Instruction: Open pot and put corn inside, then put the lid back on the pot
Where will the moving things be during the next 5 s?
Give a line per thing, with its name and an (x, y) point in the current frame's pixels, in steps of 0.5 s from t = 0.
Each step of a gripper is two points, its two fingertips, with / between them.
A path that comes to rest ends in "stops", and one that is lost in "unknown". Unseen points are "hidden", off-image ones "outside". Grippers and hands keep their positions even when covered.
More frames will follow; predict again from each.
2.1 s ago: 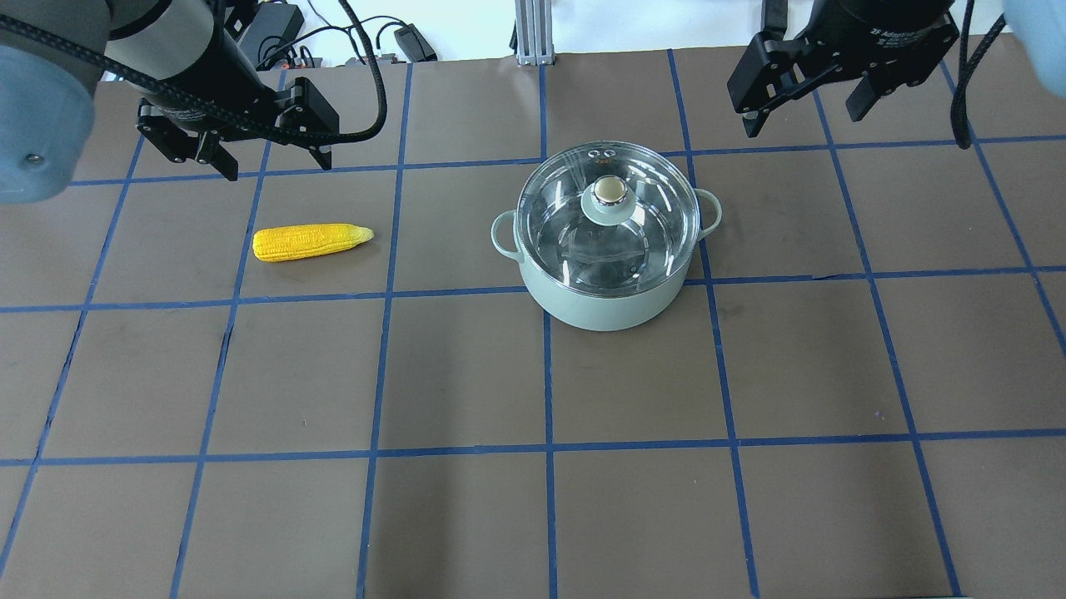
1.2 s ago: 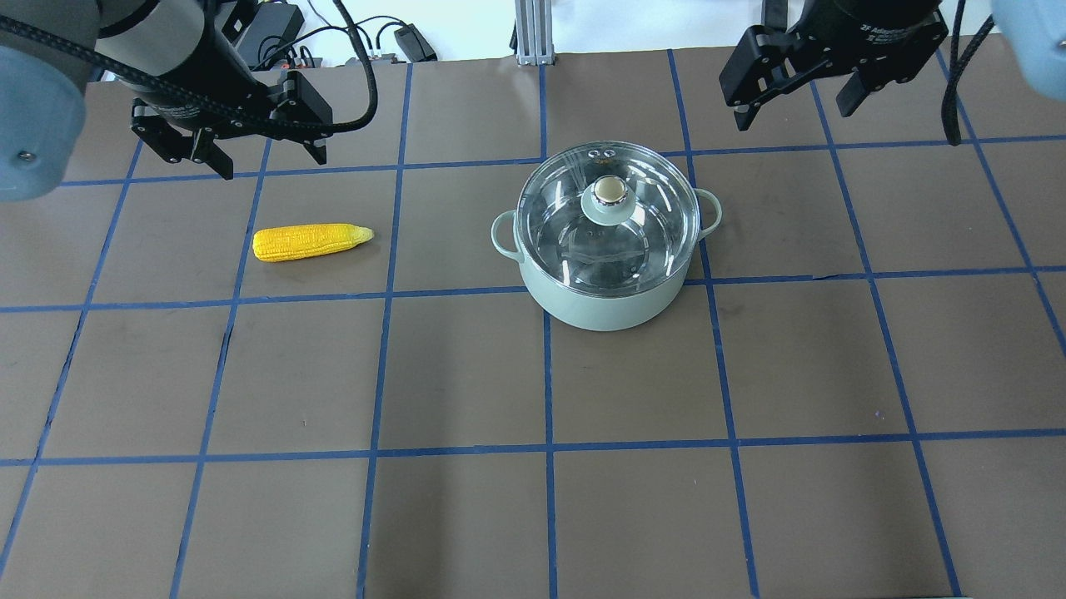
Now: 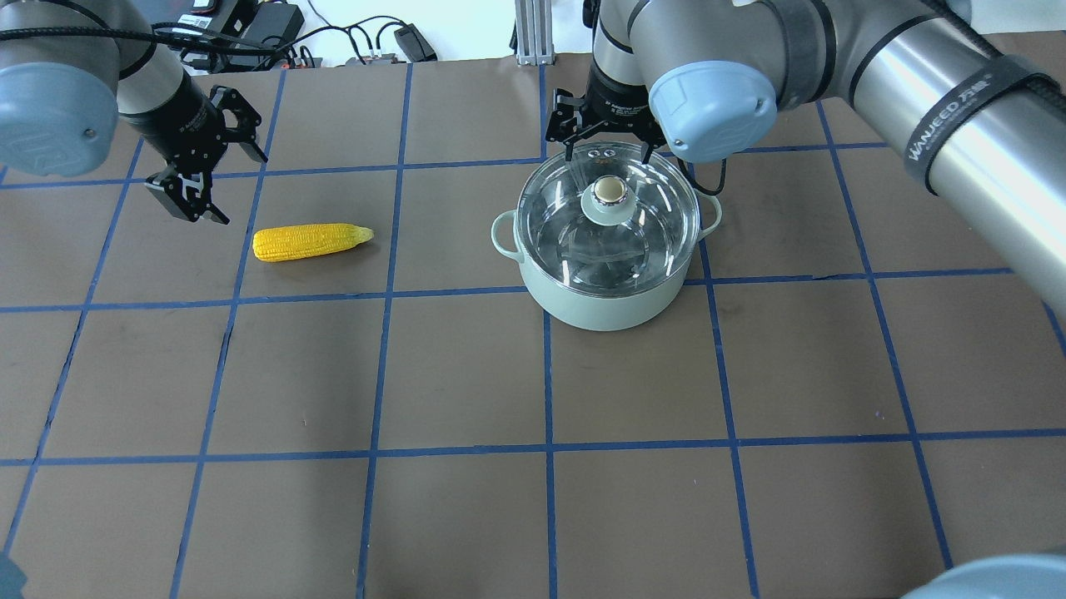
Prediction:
yellow corn cob: (310, 241) (310, 241) (310, 241) (310, 241) (310, 241) (310, 239) (311, 236) (312, 194) (313, 132) (412, 113) (514, 97)
glass pot lid with knob: (606, 218) (606, 218) (606, 218) (605, 216) (609, 206) (723, 188) (899, 172) (969, 172) (987, 179) stops
robot's left gripper: (226, 220)/(260, 164) (255, 238)/(278, 187) (274, 240)/(290, 191) (286, 243)/(299, 196) (292, 253)/(305, 208) (286, 264)/(298, 221) (290, 254)/(296, 232) (291, 214)/(294, 194) (285, 151)/(286, 128) (369, 103)/(373, 77) (474, 106)/(480, 80)
robot's right gripper: (577, 157)/(647, 160) (579, 186)/(647, 189) (584, 193)/(643, 195) (594, 197)/(632, 198) (596, 183)/(633, 184) (658, 147)/(698, 145) (875, 130)/(919, 121) (997, 145)/(1041, 133) stops

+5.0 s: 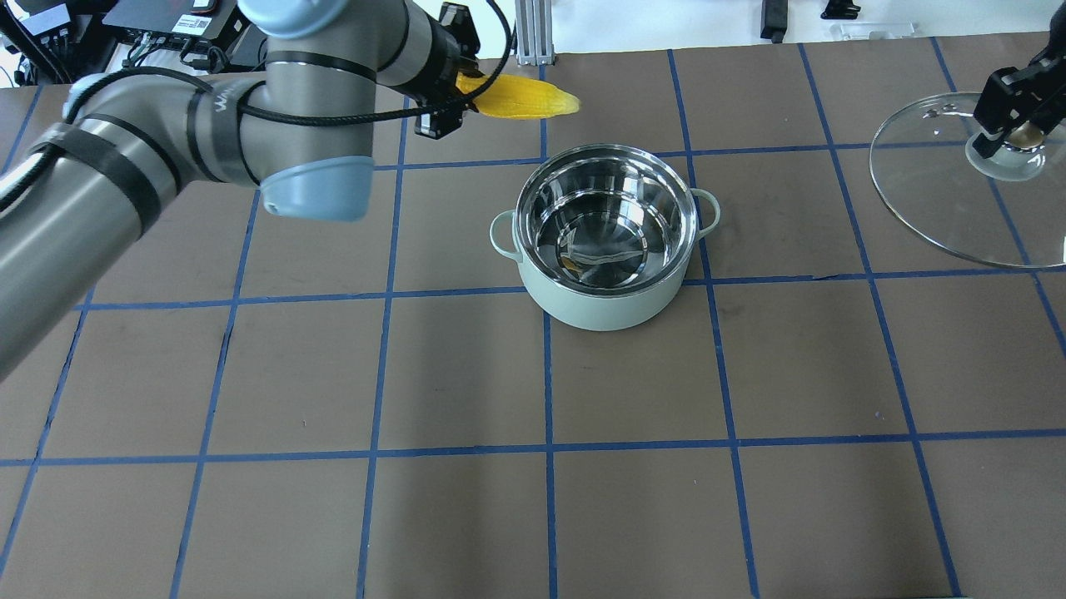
yellow corn cob: (513, 96) (579, 133) (623, 166) (624, 198) (607, 226) stops
glass pot lid with knob: (988, 180) (988, 180) (988, 180) (988, 180) (988, 180) (986, 179) (962, 170) (871, 160) (755, 159) (661, 174) (615, 200)
robot's left gripper: (472, 105)/(479, 80) (548, 143)/(554, 119) (586, 182)/(591, 160) (592, 193)/(598, 168) (586, 197)/(602, 134) (571, 181)/(610, 119) (495, 163)/(554, 122) (365, 134)/(435, 110) (323, 126)/(395, 107) (301, 128)/(371, 112) (264, 162)/(333, 150)
robot's right gripper: (993, 147)/(1036, 135) (993, 146)/(1036, 135) (994, 147)/(1037, 135) (993, 147)/(1036, 135) (993, 147)/(1036, 135) (993, 147)/(1036, 135) (970, 136)/(1013, 125) (876, 126)/(921, 118) (742, 124)/(785, 121) (623, 146)/(661, 147) (597, 170)/(634, 172)

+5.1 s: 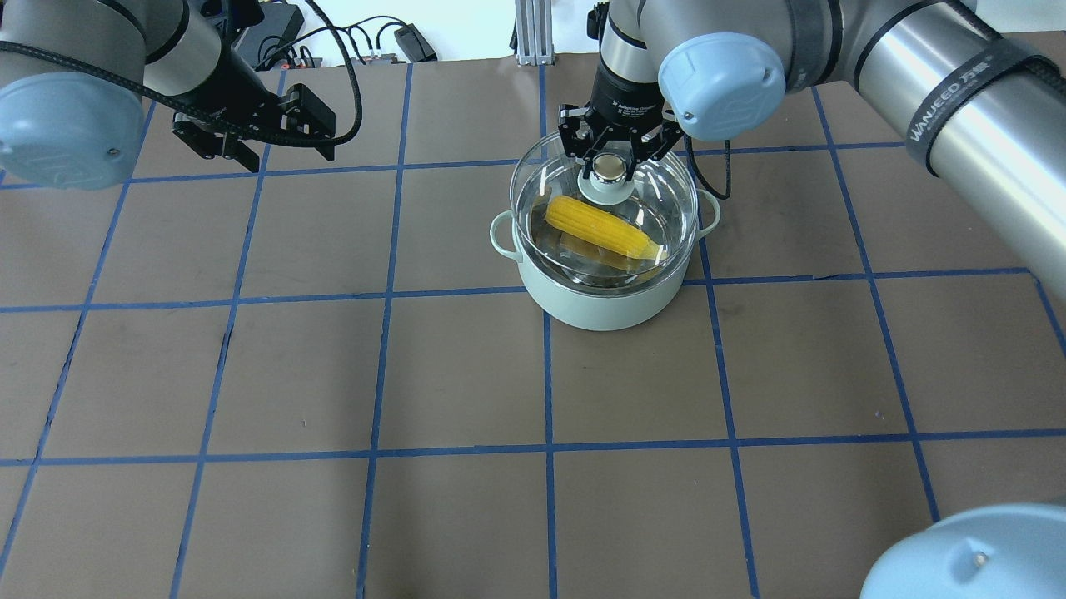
robot's left gripper: (262, 166)/(330, 154) (236, 174)/(307, 165) (228, 189)/(301, 179) (213, 187)/(291, 178) (222, 191)/(303, 188) stops
robot's right gripper: (594, 175)/(631, 177) (591, 186)/(628, 187) (594, 189)/(630, 190) (595, 194)/(631, 195) (595, 195)/(632, 195) (595, 192)/(631, 193) (595, 194)/(631, 194) (586, 190)/(641, 191) (600, 148)/(669, 150) (708, 114)/(795, 109) (755, 123)/(848, 111)

